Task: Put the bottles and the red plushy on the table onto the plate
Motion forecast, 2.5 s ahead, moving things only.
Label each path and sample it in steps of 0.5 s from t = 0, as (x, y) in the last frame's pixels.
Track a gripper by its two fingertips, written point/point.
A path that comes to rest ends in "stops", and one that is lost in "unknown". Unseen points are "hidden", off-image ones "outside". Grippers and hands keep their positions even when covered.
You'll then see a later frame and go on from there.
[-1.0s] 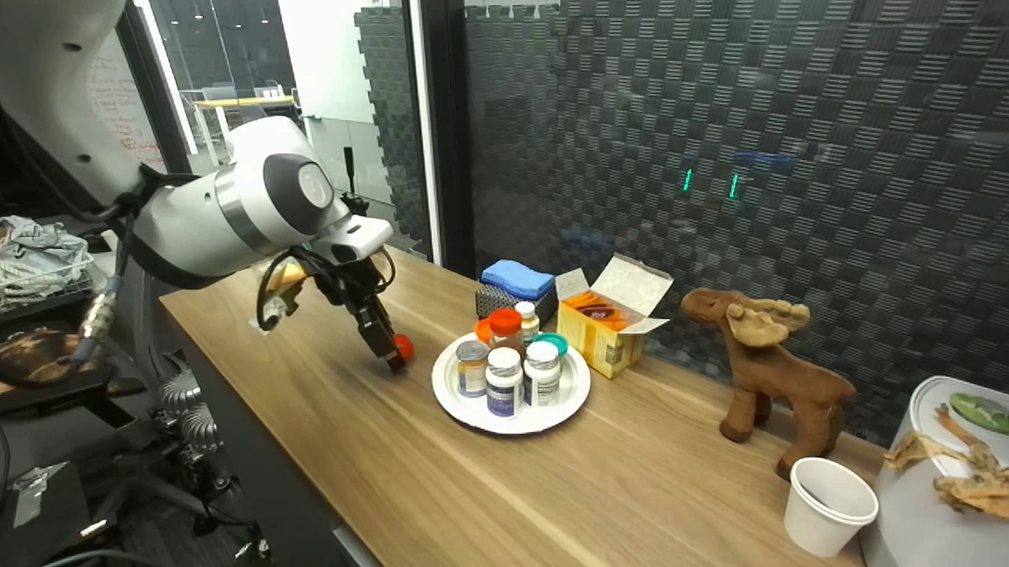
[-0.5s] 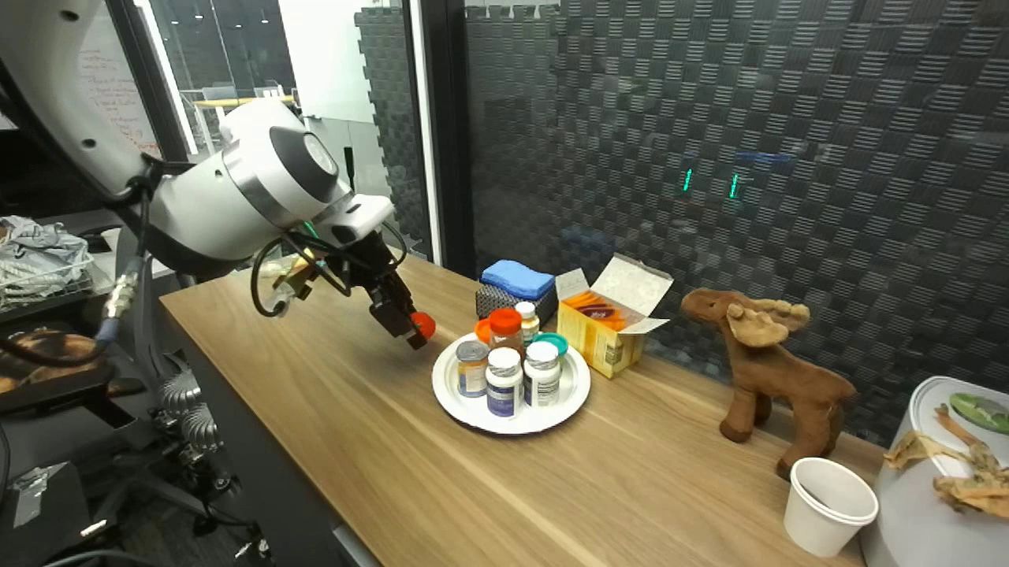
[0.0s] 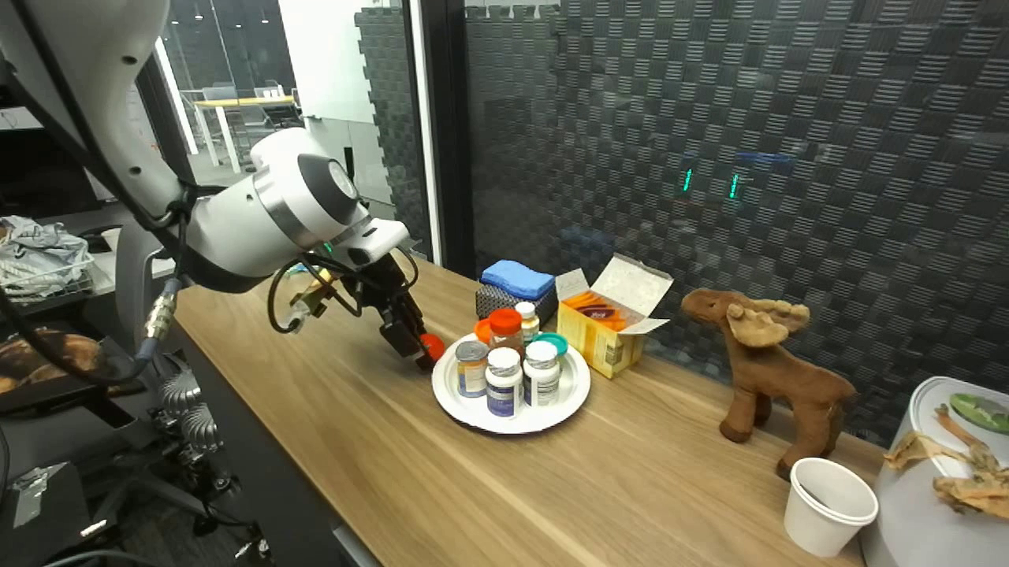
red plush ball: (429, 348) (441, 335) (457, 335) (465, 344) (466, 350) (468, 357)
gripper: (429, 364)/(429, 349) (441, 351)/(441, 337) (457, 350)/(458, 336) (456, 350)/(460, 327) (422, 321)/(425, 297) (325, 301)/(324, 283)

